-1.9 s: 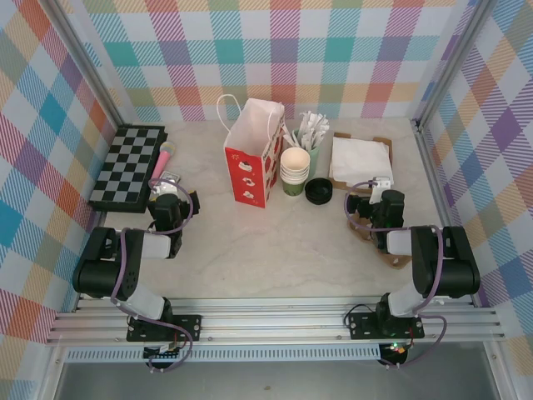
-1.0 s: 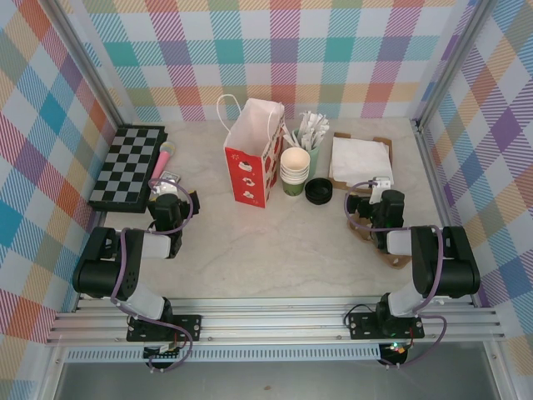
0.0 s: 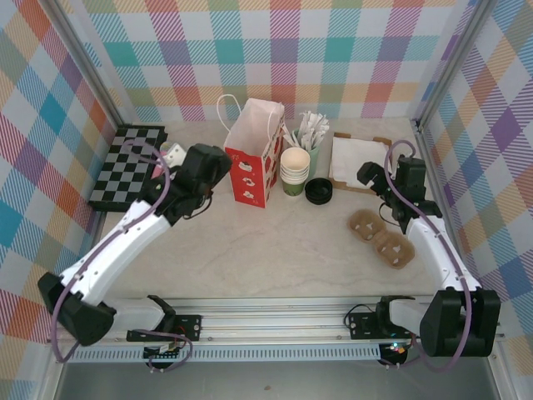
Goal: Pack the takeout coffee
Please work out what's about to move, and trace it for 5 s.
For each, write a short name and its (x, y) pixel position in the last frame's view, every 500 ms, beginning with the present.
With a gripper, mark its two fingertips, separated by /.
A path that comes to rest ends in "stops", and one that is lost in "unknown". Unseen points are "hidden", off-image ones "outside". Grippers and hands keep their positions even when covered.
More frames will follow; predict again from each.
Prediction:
green paper cup: (295, 167) (295, 167) (295, 167) (295, 167) (295, 167) (299, 155) (305, 150) (304, 173) (285, 202) (277, 213) (279, 213)
red and white paper bag: (254, 154) (254, 154) (254, 154) (254, 154) (254, 154) (250, 147) stops
robot's left gripper: (195, 183)/(218, 158) (219, 187)/(238, 158) (221, 183)/(244, 158) (255, 176)/(283, 168) (269, 183)/(297, 185) (245, 169)/(274, 173) (239, 161)/(268, 167) (237, 168)/(263, 163) (238, 176)/(263, 166) (237, 177)/(262, 167) (238, 186)/(264, 174)
robot's right gripper: (365, 170)/(388, 186) (343, 164)/(362, 177) (305, 156)/(318, 160) (304, 158)/(309, 159) (309, 158)/(310, 158) (316, 147)/(316, 147) (324, 137)/(324, 137) (318, 174)/(318, 174) (294, 203)/(295, 203) (291, 206)/(291, 206) (282, 201)/(298, 204)

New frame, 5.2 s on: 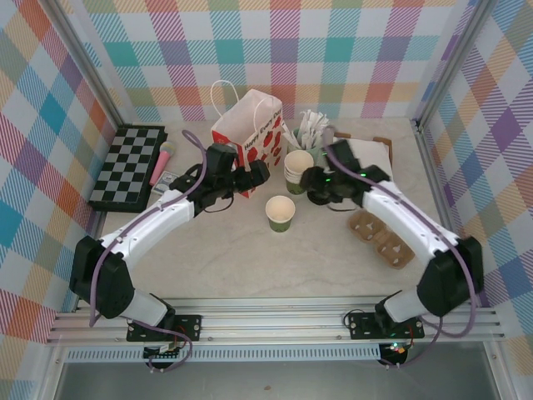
black cup lid: (321, 190) (321, 190) (320, 190) (318, 189) (318, 189) (322, 185) (328, 176) (314, 167) (301, 158) (295, 155) (293, 156)
robot's left gripper: (240, 183)/(265, 173) (249, 202)/(276, 191) (243, 206)/(269, 193) (239, 207)/(265, 195) (237, 207)/(264, 194) (238, 207)/(265, 195) (245, 196)/(273, 191) (275, 159)/(299, 167) (277, 155)/(289, 158) (284, 155)/(285, 155) (283, 156)/(284, 156)
robot's right gripper: (304, 183)/(320, 189) (334, 184)/(341, 194) (323, 185)/(328, 194) (324, 187)/(328, 193) (326, 190)/(329, 193) (332, 187)/(333, 188) (343, 180)/(344, 180) (319, 159)/(319, 159) (311, 153)/(311, 153) (304, 152)/(315, 151) (304, 153)/(304, 153)

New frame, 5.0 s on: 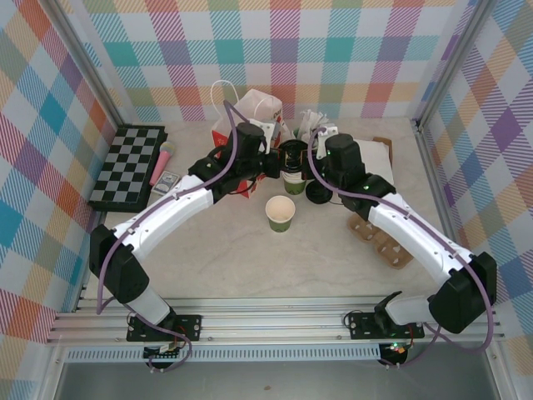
black cup lid: (293, 156) (289, 155) (277, 148) (267, 172) (265, 183) (258, 186) (256, 187) (256, 186) (257, 188) (260, 193) (265, 197)
robot's left gripper: (283, 156)/(284, 156) (254, 157)/(278, 163) (221, 153)/(244, 147) (222, 152)/(241, 154) (236, 167)/(245, 176) (244, 177)/(249, 184) (249, 181)/(251, 186) (251, 183)/(251, 184) (245, 173)/(245, 174) (247, 185)/(247, 185) (250, 203)/(251, 203)
robot's right gripper: (304, 153)/(304, 153) (301, 145)/(301, 144) (281, 138)/(281, 138) (269, 169)/(269, 169) (266, 189)/(266, 189) (258, 192)/(258, 192) (256, 191)/(256, 191) (254, 190)/(254, 190) (266, 182)/(262, 151) (272, 185)/(296, 162) (285, 187)/(308, 196)

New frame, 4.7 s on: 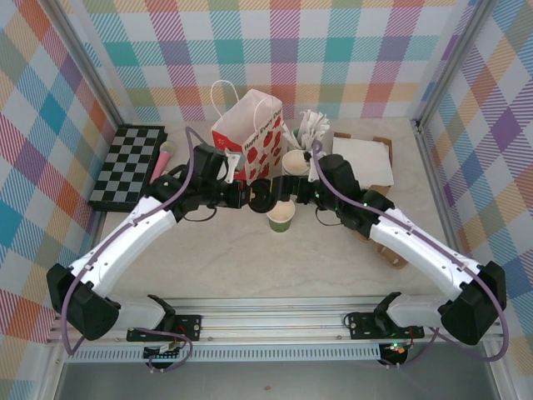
black cup lid: (261, 195) (268, 199) (274, 202) (278, 205) (280, 207) (281, 208) (280, 207) (280, 206) (280, 208) (281, 210) (281, 213)
robot's left gripper: (250, 195)/(250, 195) (254, 203)/(254, 203) (265, 204)/(265, 204) (269, 204)/(269, 204) (270, 205)/(270, 205) (272, 206)/(272, 206) (271, 205)/(272, 205) (270, 206)/(271, 206) (271, 206)/(271, 206) (272, 203)/(272, 204) (275, 208)/(275, 208)
robot's right gripper: (274, 182)/(302, 181) (287, 192)/(310, 203) (298, 204)/(315, 216) (294, 206)/(304, 214) (294, 209)/(303, 218) (293, 210)/(303, 218) (293, 210)/(301, 217) (292, 210)/(300, 218) (292, 210)/(300, 219) (295, 199)/(305, 208) (296, 206)/(303, 213)

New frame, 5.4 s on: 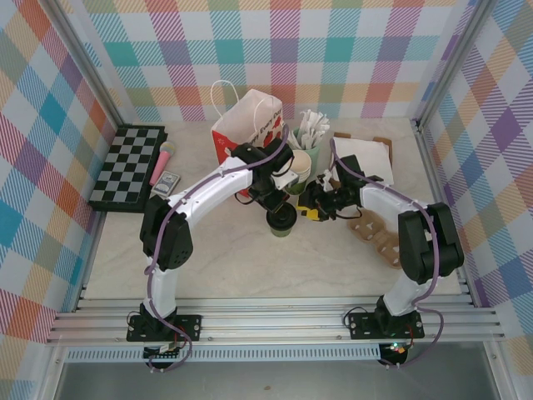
green paper cup: (281, 219) (282, 221) (282, 222) (284, 222) (287, 223) (287, 227) (286, 229) (284, 221) (280, 211) (277, 209) (275, 209)
black cup lid: (281, 216) (282, 216) (282, 217) (284, 217) (286, 219) (286, 222) (286, 225) (284, 217) (280, 206) (277, 203) (275, 203)
robot's right gripper: (295, 208)/(302, 214) (298, 205)/(304, 211) (295, 209)/(301, 215) (294, 210)/(300, 216) (293, 200)/(300, 206) (291, 207)/(299, 215) (292, 213)/(299, 221) (294, 196)/(310, 211) (294, 214)/(309, 229) (288, 213)/(302, 226) (284, 212)/(298, 225)

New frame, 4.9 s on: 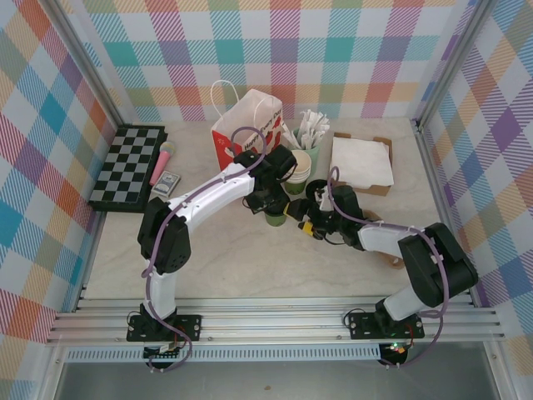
green paper cup: (276, 209) (274, 208) (274, 208) (278, 208) (286, 209) (295, 211) stops
black cup lid: (276, 203) (275, 202) (275, 202) (278, 202) (286, 204) (295, 205) stops
robot's left gripper: (267, 205)/(267, 205) (265, 205)/(266, 205) (265, 205)/(266, 205) (267, 202)/(267, 202) (277, 201)/(278, 201) (280, 201)/(289, 202) (271, 196)/(297, 198) (226, 216)/(255, 205) (241, 223)/(266, 211) (245, 224)/(270, 211) (249, 223)/(274, 211)
robot's right gripper: (284, 212)/(298, 225) (282, 213)/(295, 225) (282, 212)/(296, 225) (289, 198)/(306, 211) (321, 192)/(340, 210) (318, 189)/(336, 206) (314, 193)/(332, 210) (295, 201)/(317, 214) (285, 201)/(310, 209) (283, 204)/(309, 210) (291, 203)/(312, 207)

